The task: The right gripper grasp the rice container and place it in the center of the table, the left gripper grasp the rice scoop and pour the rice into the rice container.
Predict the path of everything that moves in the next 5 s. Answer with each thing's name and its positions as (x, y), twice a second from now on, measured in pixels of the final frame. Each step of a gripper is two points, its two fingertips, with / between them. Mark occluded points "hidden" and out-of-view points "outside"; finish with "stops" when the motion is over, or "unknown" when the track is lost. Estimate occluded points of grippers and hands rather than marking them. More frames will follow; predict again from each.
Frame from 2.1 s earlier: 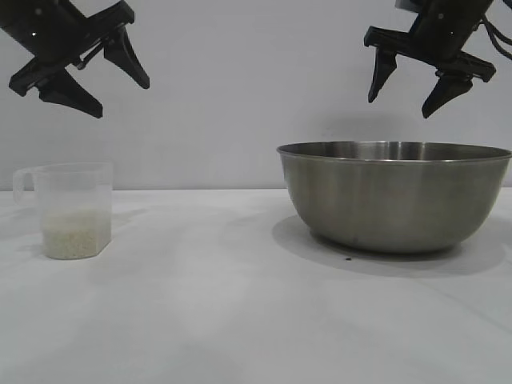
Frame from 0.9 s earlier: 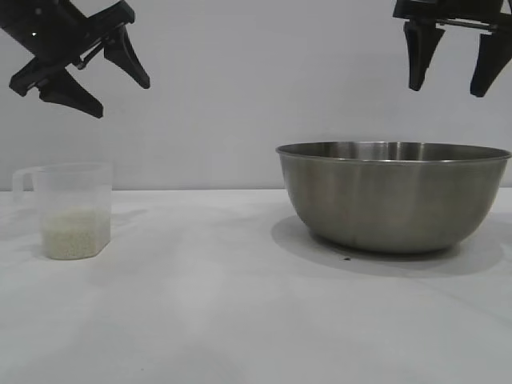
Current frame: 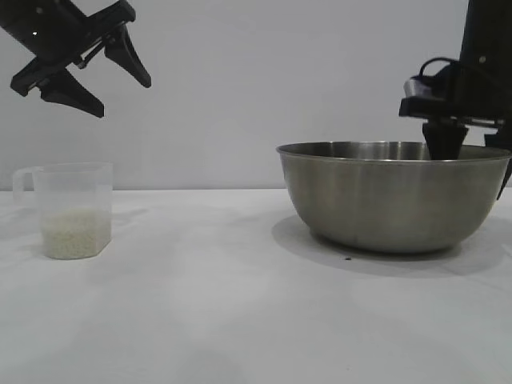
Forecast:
stainless steel bowl: (394, 196) (368, 189) (315, 196) (278, 207) stops
left gripper: (102, 115)/(150, 86) (103, 114)/(150, 85) (103, 114)/(151, 85) (104, 114)/(151, 84) (106, 114)/(153, 83) (108, 114)/(154, 83) (109, 114)/(155, 82) (109, 114)/(155, 82) (109, 114)/(155, 82) (110, 114)/(156, 82) (118, 111)/(162, 77)
right gripper: (446, 182)/(498, 198) (453, 167)/(468, 167) (397, 174)/(419, 174) (355, 185)/(391, 187) outside outside outside outside outside outside outside

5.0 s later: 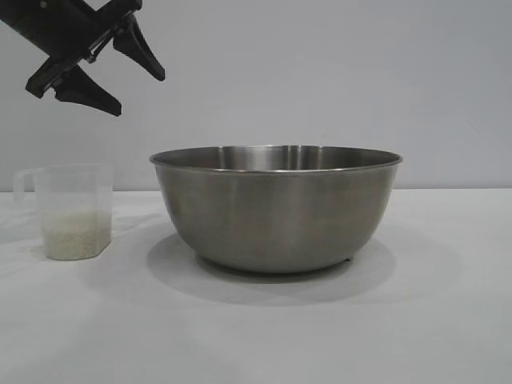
left gripper: (119, 114)/(163, 78) (101, 84)/(147, 58) outside outside outside outside outside outside outside outside outside

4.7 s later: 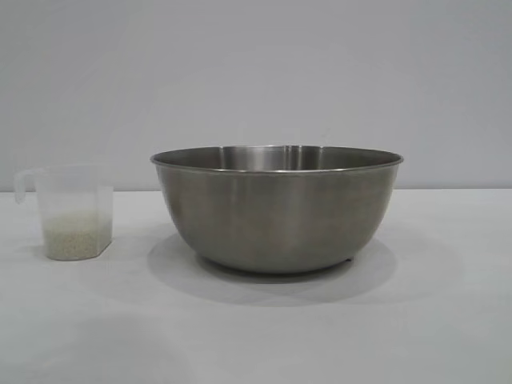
clear plastic measuring cup: (70, 210) (70, 210) (70, 210) (70, 210) (70, 210) (70, 210) (70, 210) (70, 210) (72, 210) (76, 210) (88, 209)
left gripper: outside outside outside outside outside outside outside (18, 196)/(13, 166) (30, 192)/(29, 169) (37, 201)/(38, 185) (51, 195)/(49, 188)

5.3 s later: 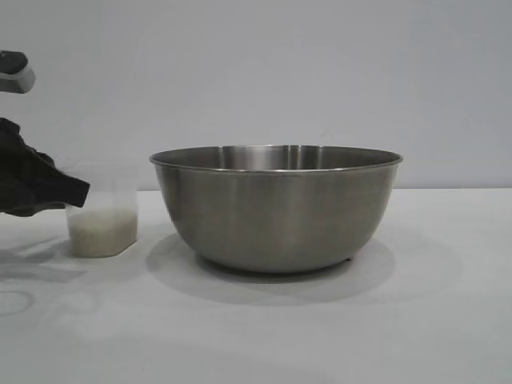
clear plastic measuring cup: (99, 208) (99, 195) (178, 85) (215, 68) (226, 62) (246, 61) (242, 74) (240, 83) (242, 84) (241, 81) (232, 68)
left gripper: (62, 194)/(61, 188) (71, 167)/(69, 162) (154, 50)/(151, 43) (212, 17)/(212, 10) (247, 16)/(249, 7) (286, 18)/(288, 6) (287, 43)/(292, 33) (288, 57)/(294, 47) (291, 59)/(297, 48) (288, 54)/(294, 43) (266, 31)/(269, 20)

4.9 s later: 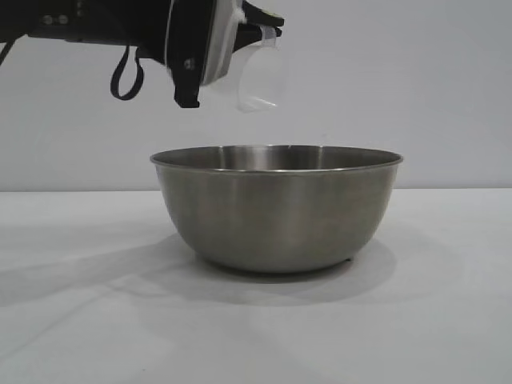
clear plastic measuring cup: (238, 71) (191, 57) (127, 69) (102, 124) (112, 172) (119, 186) (126, 190) stops
left gripper: (279, 33)/(283, 22) (195, 25)/(194, 16) (106, 47)/(105, 41) (79, 102)/(77, 97) (87, 155)/(85, 150) (92, 176)/(89, 170) (97, 190)/(86, 185) (100, 209)/(73, 205) (104, 195)/(76, 194) (97, 166)/(69, 170) (26, 155)/(6, 162)

